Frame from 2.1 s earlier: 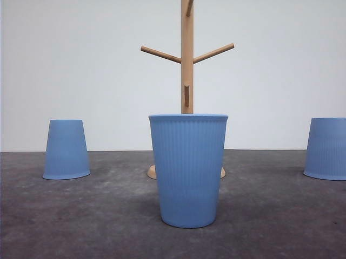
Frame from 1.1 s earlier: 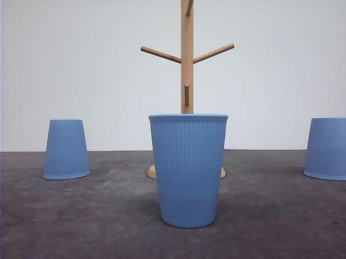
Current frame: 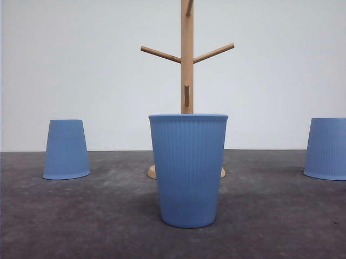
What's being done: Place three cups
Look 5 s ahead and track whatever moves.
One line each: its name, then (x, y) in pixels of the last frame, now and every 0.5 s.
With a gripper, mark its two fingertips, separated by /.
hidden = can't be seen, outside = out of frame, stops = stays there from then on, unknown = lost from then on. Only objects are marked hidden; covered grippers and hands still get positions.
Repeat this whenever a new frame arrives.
blue ribbed cup: (67, 149) (67, 149) (67, 149) (67, 149) (67, 149) (67, 149) (76, 108) (87, 64) (100, 25) (121, 22) (144, 50)
robot's left gripper: outside (14, 67)/(15, 67) (1, 73)/(35, 64) (34, 84)/(64, 74) (60, 113)/(89, 106) (61, 136)/(90, 130) (69, 143)/(84, 140) (71, 125)/(84, 123) (97, 9)/outside (122, 15)/(129, 2) (144, 50)/(153, 34)

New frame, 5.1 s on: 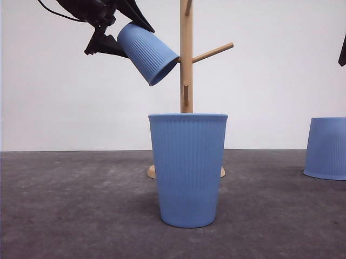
blue ribbed cup: (148, 53) (148, 65) stops
blue ribbed cup: (329, 149) (329, 149) (329, 149) (329, 149) (329, 149) (319, 129) (300, 92) (281, 55) (257, 33) (236, 40) (228, 57)
robot's left gripper: (144, 53)/(155, 32) (140, 56)/(152, 35) (84, 35)/(104, 26) (76, 18)/(98, 13) (50, 48)/(74, 48) outside/(20, 58) outside outside outside outside outside
robot's right gripper: outside outside (338, 71)/outside (315, 104)/outside (313, 128)/outside (315, 136)/(338, 140) (317, 132)/(331, 135) (285, 52)/(293, 62) outside/(273, 12) (235, 20)/(243, 33) (226, 19)/(242, 40)

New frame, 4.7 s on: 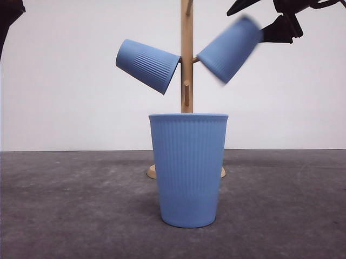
blue ribbed cup: (230, 50) (227, 63) stops
blue ribbed cup: (188, 169) (188, 169) (188, 169) (187, 169) (205, 88) (223, 13) hidden hidden hidden hidden (228, 10)
robot's left gripper: outside outside/(29, 68) (107, 85)/(133, 62) (157, 138)/(165, 134) (176, 155)/(177, 154) (205, 7)/(205, 6) outside outside outside outside (119, 18)/outside
robot's right gripper: (227, 17)/(242, 39) (235, 18)/(252, 40) outside outside outside outside outside outside outside outside outside/(275, 19)

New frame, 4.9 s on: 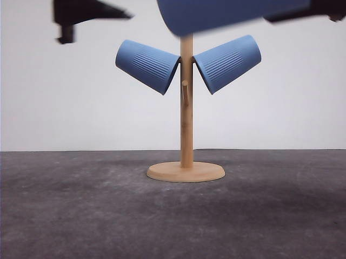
blue ribbed cup: (228, 2) (229, 43) (210, 66) (198, 91) (193, 100) (188, 104) stops
robot's left gripper: outside (47, 70)/(60, 64) (29, 74)/(43, 71) (29, 74)/(43, 71) (25, 75)/(40, 72) (13, 78)/(28, 75) outside outside outside outside outside
robot's right gripper: outside (248, 31)/(263, 50) (209, 65)/(227, 78) (191, 89)/(209, 100) (183, 85)/(214, 103) (208, 29)/(238, 48) (341, 4)/outside outside outside stops

